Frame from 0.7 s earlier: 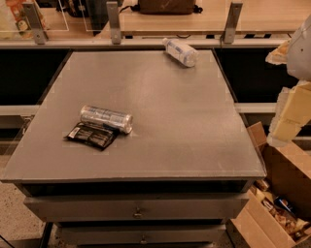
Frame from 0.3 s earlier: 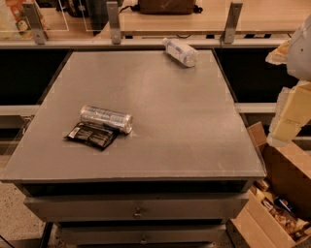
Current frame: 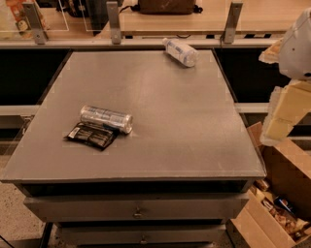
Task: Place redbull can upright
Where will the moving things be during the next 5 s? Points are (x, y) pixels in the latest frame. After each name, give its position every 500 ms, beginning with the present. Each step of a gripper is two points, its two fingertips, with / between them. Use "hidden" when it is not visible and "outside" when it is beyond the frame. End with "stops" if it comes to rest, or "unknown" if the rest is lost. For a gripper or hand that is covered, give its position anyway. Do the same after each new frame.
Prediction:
black snack bar packet: (92, 136) (92, 136) (92, 136) (92, 136) (92, 136) (92, 136) (92, 136) (92, 136) (92, 136) (92, 136) (96, 129)
robot gripper with yellow fingers: (267, 143)/(260, 59) (205, 149)/(208, 68) (171, 150)/(177, 71) (150, 147)/(156, 71) (129, 145)/(135, 71) (117, 140)/(125, 72) (106, 135)/(115, 72) (95, 133)/(107, 76) (93, 133)/(108, 86) (95, 132)/(110, 99) (99, 125)/(109, 104)

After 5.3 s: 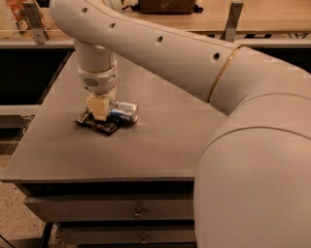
silver and blue Red Bull can: (113, 109) (114, 108) (118, 102) (123, 94) (125, 86) (128, 84) (132, 79) (138, 77) (144, 75) (153, 75) (158, 77)
robot gripper with yellow fingers: (102, 120)/(108, 103) (104, 118)/(110, 101) (107, 113)/(113, 95) (112, 104)/(117, 87) (113, 96)/(119, 79) (115, 93)/(122, 76) (119, 87)/(126, 70) (126, 82)/(133, 65) (133, 78)/(139, 61) (143, 77)/(147, 62) (150, 77)/(154, 63)

